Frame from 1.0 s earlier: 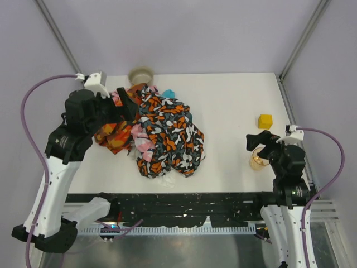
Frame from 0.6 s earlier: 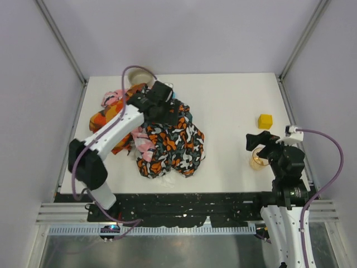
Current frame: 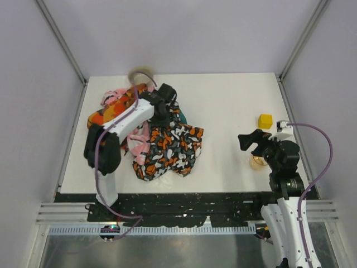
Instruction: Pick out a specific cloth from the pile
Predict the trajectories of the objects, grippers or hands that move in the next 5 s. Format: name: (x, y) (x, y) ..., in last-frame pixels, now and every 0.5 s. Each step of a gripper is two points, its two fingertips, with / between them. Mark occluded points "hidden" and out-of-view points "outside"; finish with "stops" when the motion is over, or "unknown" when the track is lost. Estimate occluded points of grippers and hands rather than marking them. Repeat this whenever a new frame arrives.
turquoise cloth: hidden (148, 103) (146, 110) (150, 119) (149, 122) (148, 124) (147, 122) (148, 120) (179, 91) (253, 50) (230, 99)
black, orange and white camouflage cloth: (167, 144) (138, 132) (139, 147) (152, 165) (149, 166) (146, 167) (143, 166) (137, 163) (122, 149) (122, 144) (122, 145)
dark teal cloth: (176, 121) (160, 126) (144, 125) (156, 144) (153, 144) (151, 145) (151, 143) (149, 138) (139, 118) (142, 120) (141, 121)
orange and red patterned cloth: (116, 114) (115, 114) (105, 112) (102, 117) (102, 117) (102, 117) (102, 116) (104, 114) (119, 103) stops
pink patterned cloth: (131, 120) (117, 120) (116, 117) (119, 114) (119, 114) (119, 114) (120, 112) (124, 109) (122, 107) (128, 104) (128, 104)
white cloth: (161, 163) (158, 162) (158, 163) (159, 171) (158, 173) (156, 174) (155, 174) (154, 175) (152, 170) stops
left gripper: (167, 123)/(161, 124) (117, 115)/(113, 118) (120, 143)/(117, 147) (141, 164)/(139, 168) (136, 165)/(134, 169) (133, 164)/(130, 168) (129, 157)/(126, 161) (122, 146)/(119, 149) (103, 122)/(100, 125) (110, 115)/(107, 120) (98, 90)/(114, 115)
right gripper: (238, 135)/(242, 150) (195, 116)/(202, 126) (162, 94)/(166, 102) (136, 91)/(142, 99) (137, 106)/(143, 112) (138, 113)/(149, 120) (143, 119)/(153, 125) (150, 123)/(156, 127) (182, 65)/(185, 69) (256, 6)/(259, 10) (229, 69)/(238, 72)

